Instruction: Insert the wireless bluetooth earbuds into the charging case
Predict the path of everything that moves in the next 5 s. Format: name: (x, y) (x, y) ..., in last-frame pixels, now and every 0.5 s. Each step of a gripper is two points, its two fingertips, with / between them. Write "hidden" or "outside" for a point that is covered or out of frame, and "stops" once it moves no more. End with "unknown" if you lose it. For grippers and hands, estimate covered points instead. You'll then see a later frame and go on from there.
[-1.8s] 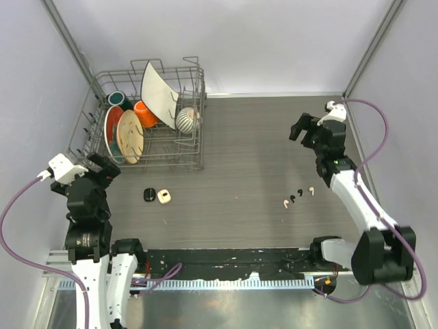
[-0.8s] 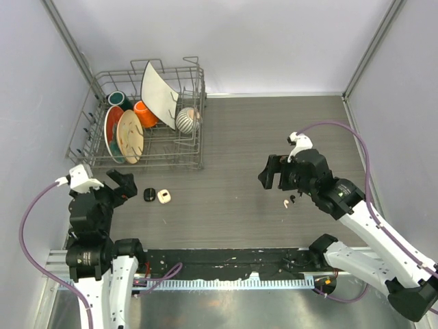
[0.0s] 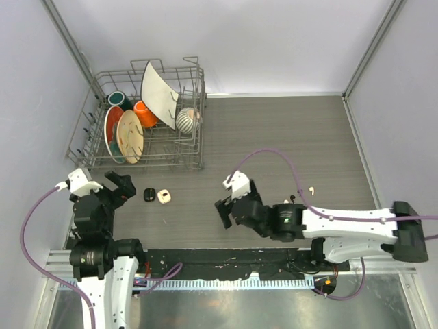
robot's left gripper: (105, 189)/(128, 175) (101, 191)/(124, 176) (100, 192)/(123, 177) (99, 192)/(122, 177) (99, 192)/(121, 177) stops
robot's right gripper: (220, 210)/(241, 196) (184, 218)/(203, 203) (166, 208)/(184, 196) (168, 202)/(186, 192) (166, 200)/(183, 191) (161, 198)/(178, 190) (162, 200)/(177, 192) (163, 198)/(173, 192) (188, 203)/(199, 198) (236, 200)/(248, 201) (229, 197)/(246, 200)

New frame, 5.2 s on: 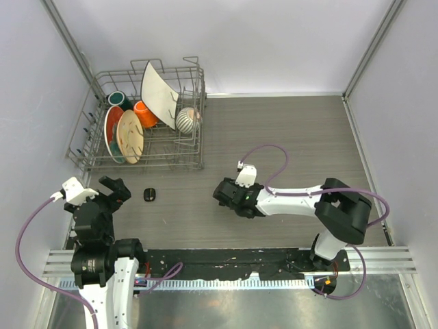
robot's right gripper: (226, 198)/(245, 201) (232, 200)/(250, 200) (227, 205)/(244, 205) (212, 203)/(227, 199) (224, 189)/(239, 179) (237, 197)/(249, 183) (235, 197)/(244, 184) (234, 198)/(243, 185) stops

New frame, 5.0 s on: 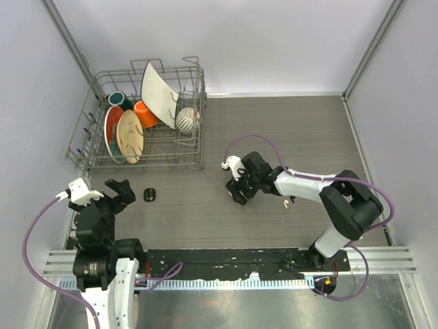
cream charging case: (235, 194) (234, 193) (230, 177) (232, 177) (229, 176) (228, 174) (227, 172) (228, 171) (224, 169) (203, 161) (203, 162)
robot's left gripper: (102, 193)/(126, 180) (102, 193)/(126, 180) (115, 170)/(140, 166) (158, 169)/(171, 171) (185, 173)/(197, 177) (208, 168)/(223, 172) (221, 171)/(232, 175) (227, 174)/(231, 176) (220, 171)/(224, 173) (204, 162)/(207, 166) (203, 160)/(206, 165)
robot's right gripper: (235, 200)/(243, 188) (235, 198)/(241, 189) (230, 184)/(237, 174) (233, 184)/(239, 171) (229, 185)/(235, 171) (226, 183)/(232, 169) (225, 182)/(231, 168) (226, 181)/(231, 167) (229, 177)/(243, 157) (233, 146)/(247, 144) (215, 152)/(219, 164)

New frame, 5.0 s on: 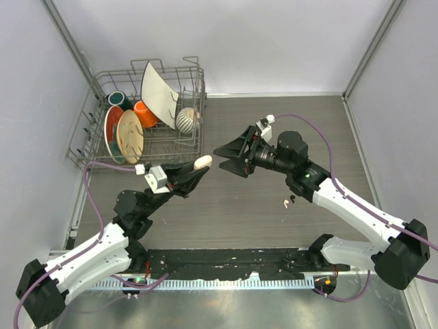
cream charging case: (203, 162) (204, 161) (205, 161) (205, 161) (205, 161) (209, 165) (214, 170) (219, 175) (221, 176) (224, 176) (226, 176)
robot's left gripper: (203, 161)/(207, 166) (205, 159)/(209, 164) (206, 159)/(209, 164) (207, 159)/(210, 164) (207, 158)/(210, 163) (208, 157)/(212, 163) (215, 167)/(218, 173) (220, 174)/(222, 179) (225, 175)/(227, 181) stops
robot's right gripper: (215, 152)/(220, 164) (211, 151)/(213, 164) (206, 154)/(207, 165) (206, 155)/(206, 165) (205, 156)/(206, 164) (206, 156)/(207, 164) (220, 168)/(227, 168) (231, 176)/(242, 165) (230, 180)/(241, 169) stops

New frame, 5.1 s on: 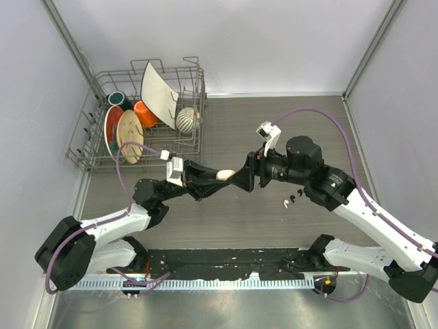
cream charging case: (226, 175) (228, 178) (224, 176) (219, 176) (210, 183) (206, 186) (206, 188) stops
robot's left gripper: (229, 176)/(229, 182) (230, 182)/(230, 188) (228, 178)/(228, 185) (221, 177)/(222, 184) (212, 183)/(213, 191) (208, 186)/(210, 194) stops
robot's right gripper: (229, 178)/(241, 169) (228, 171)/(241, 164) (226, 169)/(237, 162) (236, 162)/(250, 153) (303, 152)/(321, 159) (306, 182)/(320, 190) (308, 184)/(319, 191) (305, 186)/(317, 193) (302, 182)/(312, 190) (302, 184)/(312, 192) (306, 185)/(313, 190)

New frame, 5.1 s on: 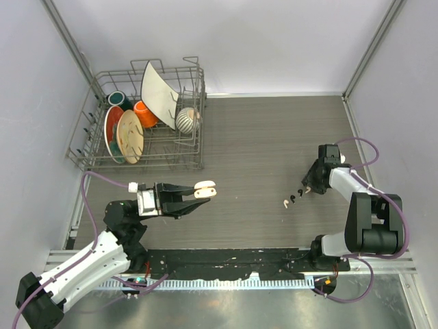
cream charging case: (205, 190) (206, 190) (207, 189) (205, 185) (203, 182) (201, 173) stops
cream earbud: (308, 190) (308, 190) (308, 190) hidden hidden hidden hidden (219, 156) hidden hidden hidden
robot's left gripper: (208, 190)/(209, 197) (208, 190)/(209, 197) (209, 189)/(211, 197) (210, 189)/(211, 196) (206, 183)/(208, 190) (203, 173)/(206, 179) stops
robot's right gripper: (306, 185)/(313, 190) (306, 186)/(313, 190) (306, 186)/(312, 189) (307, 187)/(311, 189) (298, 178)/(302, 180) (274, 146)/(278, 146) (231, 149)/(236, 147) (214, 157)/(218, 154) (205, 162)/(210, 159) stops

